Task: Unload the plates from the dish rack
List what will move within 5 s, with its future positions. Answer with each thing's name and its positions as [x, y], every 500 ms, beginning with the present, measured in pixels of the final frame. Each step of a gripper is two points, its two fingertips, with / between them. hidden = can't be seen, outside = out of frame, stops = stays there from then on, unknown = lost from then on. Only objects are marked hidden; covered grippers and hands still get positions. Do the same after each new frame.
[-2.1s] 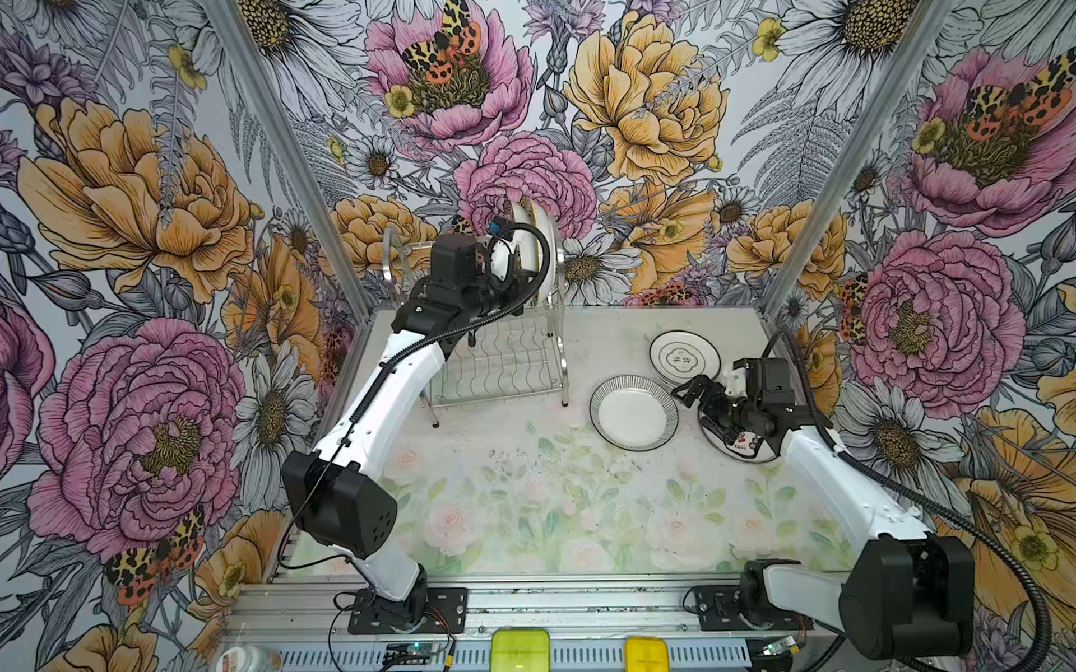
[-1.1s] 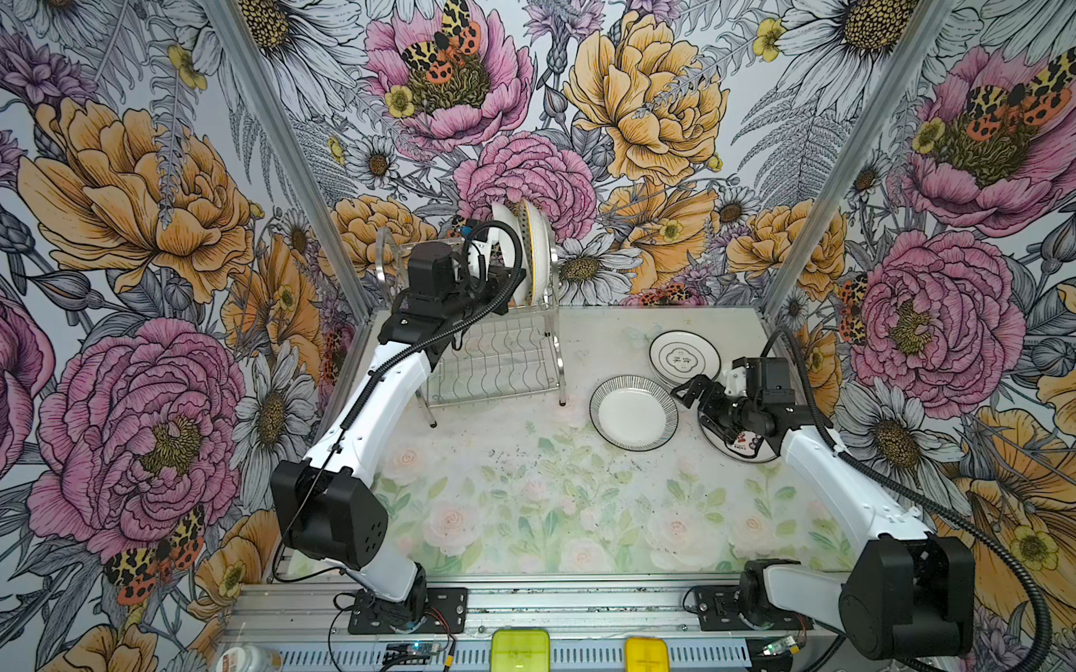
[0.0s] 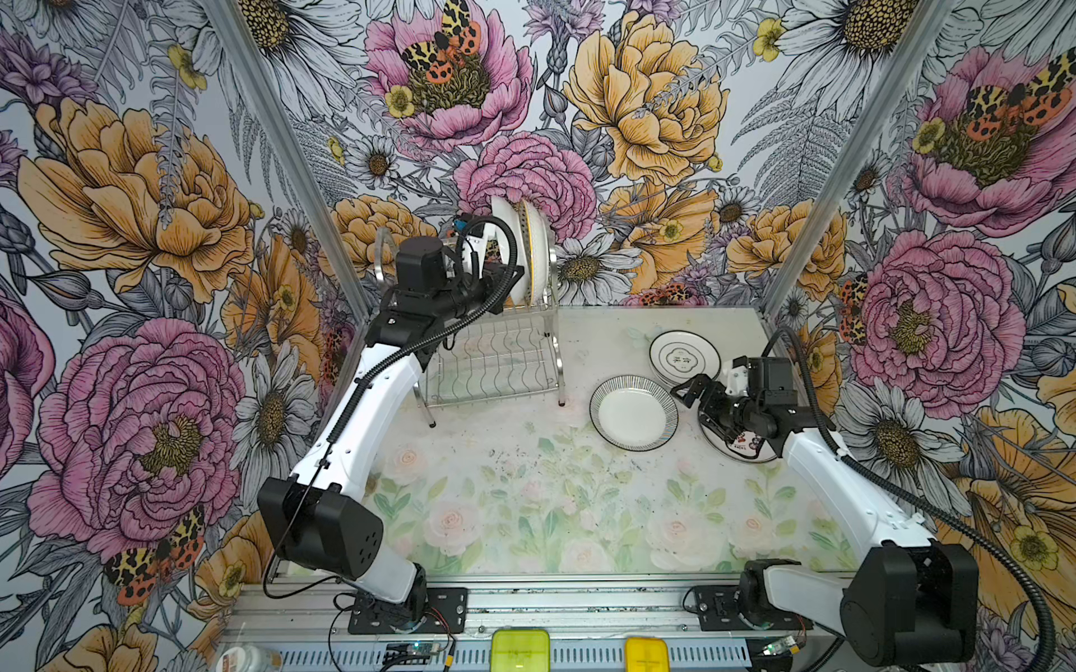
black patterned plate with orange rim: [506, 250] [499, 245] [515, 252] [531, 260] [555, 278] [606, 335] [619, 367] [627, 375] stops
robot's left gripper: [518, 268]/[521, 269] [511, 267]/[514, 268] [518, 273]/[520, 274] [516, 282]/[519, 284] [562, 332]/[565, 335] [615, 389]/[617, 392] [629, 413]/[630, 416] [633, 416]/[634, 419] [634, 415]/[635, 418] [636, 416]/[638, 419] [639, 406]/[643, 420]
robot's right gripper: [673, 391]/[700, 417] [673, 391]/[700, 417] [674, 390]/[702, 416] [678, 376]/[706, 401] [692, 356]/[721, 382] [701, 342]/[731, 368] [688, 328]/[714, 349] [654, 349]/[680, 364] [648, 373]/[665, 381] [653, 384]/[659, 388] [656, 381]/[662, 384]

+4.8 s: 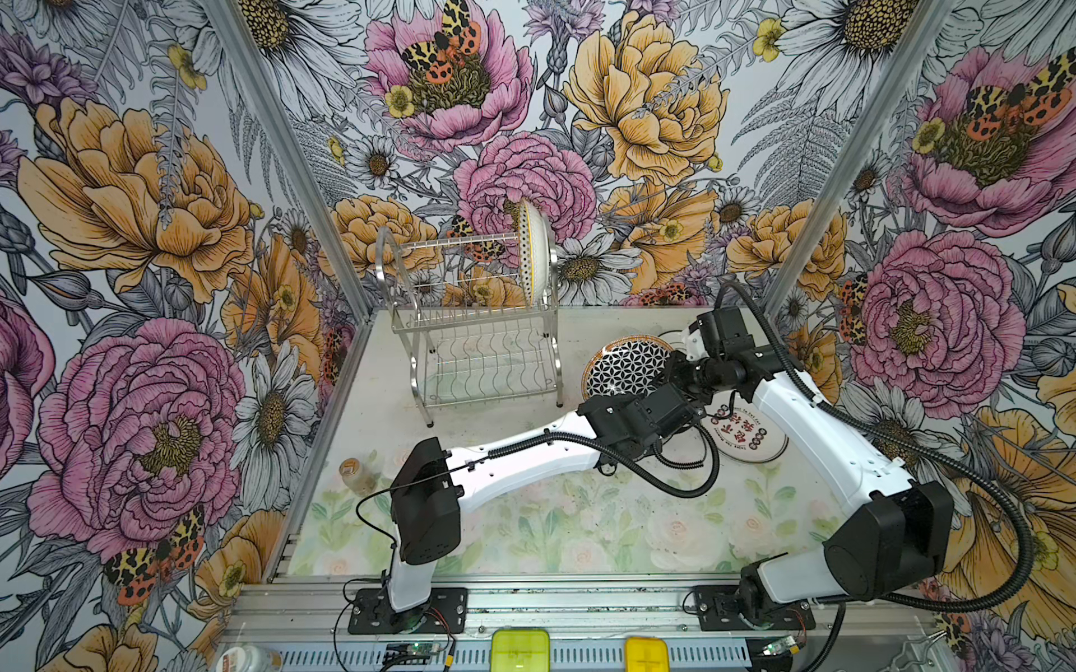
black patterned plate with orange rim: [632, 375] [634, 375] [651, 365] [654, 374] [642, 392] [637, 396] [635, 403] stops
robot's left gripper: [637, 415]/[638, 418] [639, 398]/[648, 420] [633, 385]/[646, 411] [585, 370]/[607, 397] [545, 365]/[576, 383] [540, 355]/[575, 371] [532, 351]/[568, 365] [526, 349]/[564, 363] [522, 347]/[560, 360] [515, 345]/[557, 358] [492, 322]/[542, 332]
robot's right gripper: [653, 383]/[660, 386] [657, 382]/[663, 385] [674, 371]/[680, 375] [674, 384]/[679, 388] [664, 401]/[668, 405] [659, 405]/[663, 409] [657, 410]/[661, 415] [655, 413]/[662, 421] [656, 417]/[669, 428] [660, 416]/[681, 428] [657, 404]/[695, 424]

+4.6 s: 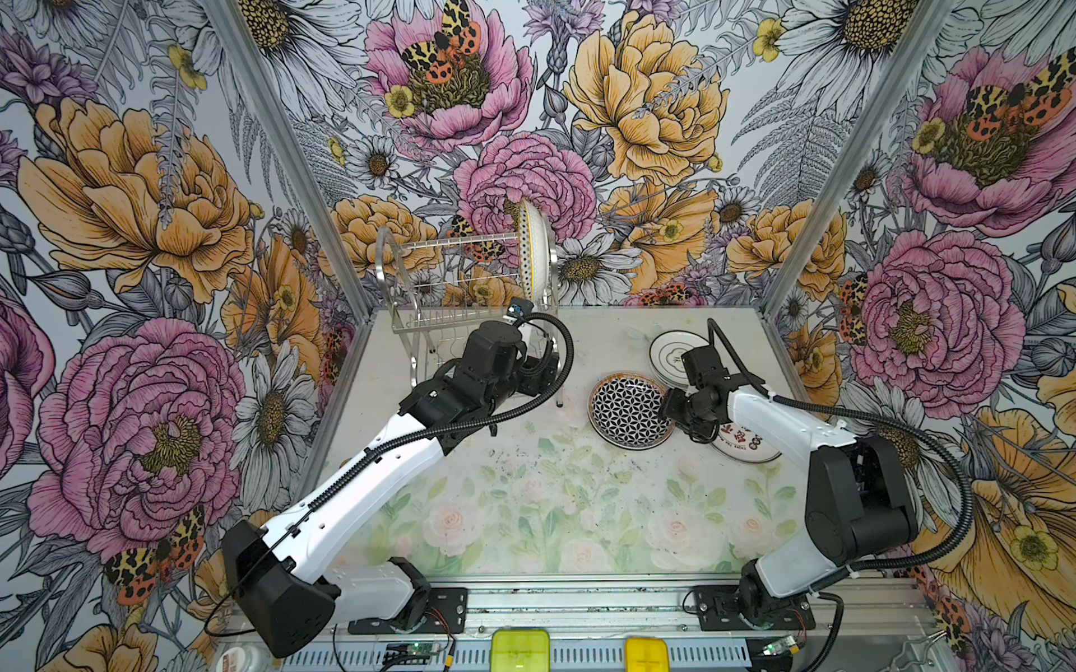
robot's left gripper: [510, 343]/[556, 357] [494, 314]/[544, 324] [501, 289]/[549, 297] [514, 276]/[554, 285] [523, 278]/[546, 284] [534, 279]/[546, 283] [541, 278]/[546, 280] [543, 278]/[547, 280] [541, 277]/[545, 279] [531, 276]/[535, 278] [532, 274]/[535, 275]
robot's right gripper: [659, 415]/[685, 429] [657, 401]/[696, 421] [661, 387]/[699, 407] [668, 384]/[705, 404] stops

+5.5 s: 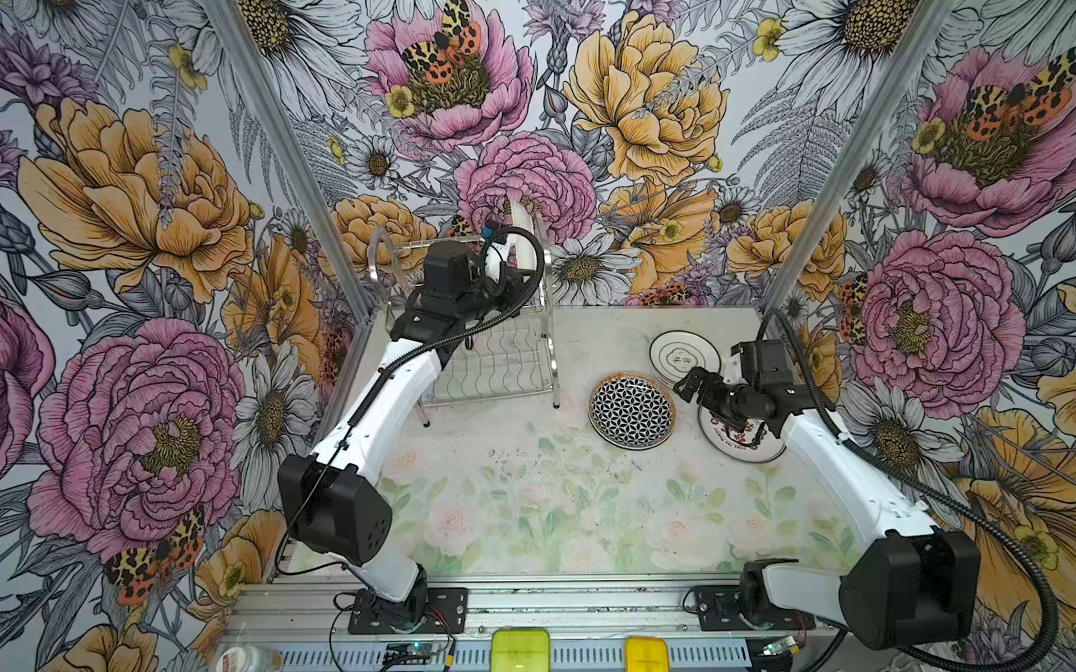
white dotted plate with yellow rim: [523, 250] [523, 249] [523, 247] [524, 246] [526, 245] [528, 244] [531, 244] [535, 244] [538, 244] [549, 245] [568, 250]
robot's left gripper: [531, 272]/[534, 273] [532, 270]/[535, 271] [530, 262]/[533, 263] [536, 261]/[539, 262] [541, 268]/[544, 270] [549, 267]/[552, 269] [550, 267]/[553, 269] [553, 268]/[555, 270] [554, 271]/[557, 274] [567, 277]/[570, 280] [587, 288]/[589, 291]
robot's right gripper: [675, 388]/[711, 410] [676, 389]/[711, 410] [676, 389]/[711, 410] [677, 388]/[712, 410] [676, 389]/[711, 411] [675, 392]/[710, 413] [675, 391]/[710, 413] [674, 391]/[708, 413] [674, 391]/[708, 412] [674, 390]/[708, 412] [674, 352]/[706, 374]

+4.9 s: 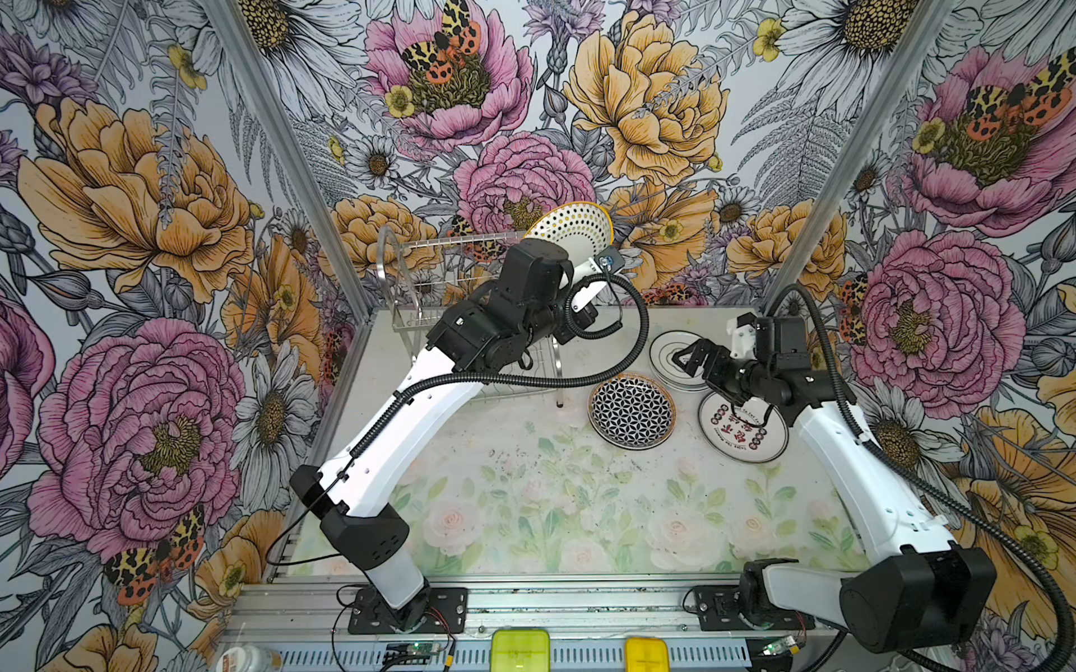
white dotted plate with yellow rim: [565, 250] [578, 250] [616, 276] [639, 296] [646, 312] [651, 321] [651, 328] [648, 335] [644, 340] [645, 349] [650, 362]
robot's left gripper: [584, 287]/[586, 290] [600, 295]/[602, 298] [638, 323]/[640, 327] [660, 348]/[661, 352] [662, 353]/[663, 357] [668, 355]/[669, 358] [666, 358]/[667, 361] [671, 370]/[672, 374] [668, 364]/[672, 381] [670, 355]/[678, 384] [664, 366]/[677, 396]
robot's right gripper: [675, 358]/[707, 380] [681, 338]/[710, 362] [700, 301]/[724, 328] [728, 302]/[747, 324] [695, 314]/[711, 333] [686, 319]/[701, 334] [679, 329]/[689, 338] [683, 350]/[685, 352] [680, 355]/[682, 357] [684, 357]/[685, 359] [687, 365]/[689, 367]

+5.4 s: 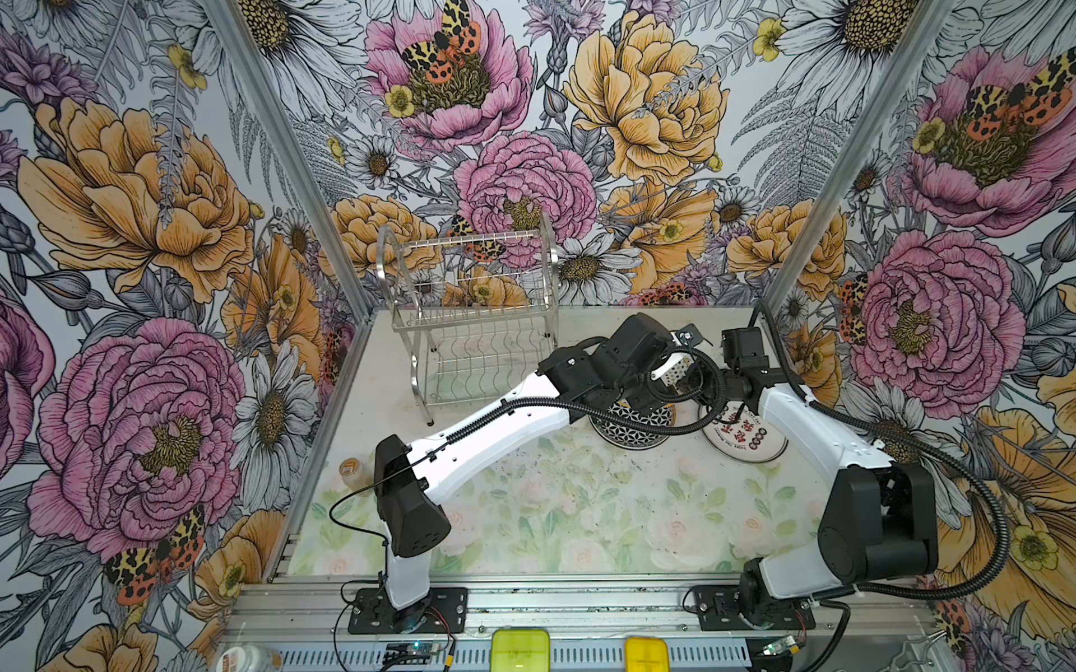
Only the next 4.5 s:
white dotted plate with yellow rim: [654, 373] [638, 395] [631, 404] stops
robot's left gripper: [640, 347]/[667, 387] [568, 336]/[608, 368] [522, 345]/[568, 367] [486, 358]/[535, 370] [465, 366]/[516, 371] [446, 371]/[497, 370] [404, 400]/[454, 387] [389, 404]/[436, 390] [398, 402]/[443, 393] [398, 401]/[443, 393]
robot's right gripper: [677, 383]/[680, 385] [666, 405]/[668, 407] [666, 409]/[669, 411] [662, 410]/[668, 414] [657, 409]/[673, 418] [673, 415]/[692, 424] [709, 382]/[745, 395] [733, 393]/[780, 414] [717, 403]/[765, 415] [710, 398]/[756, 407]

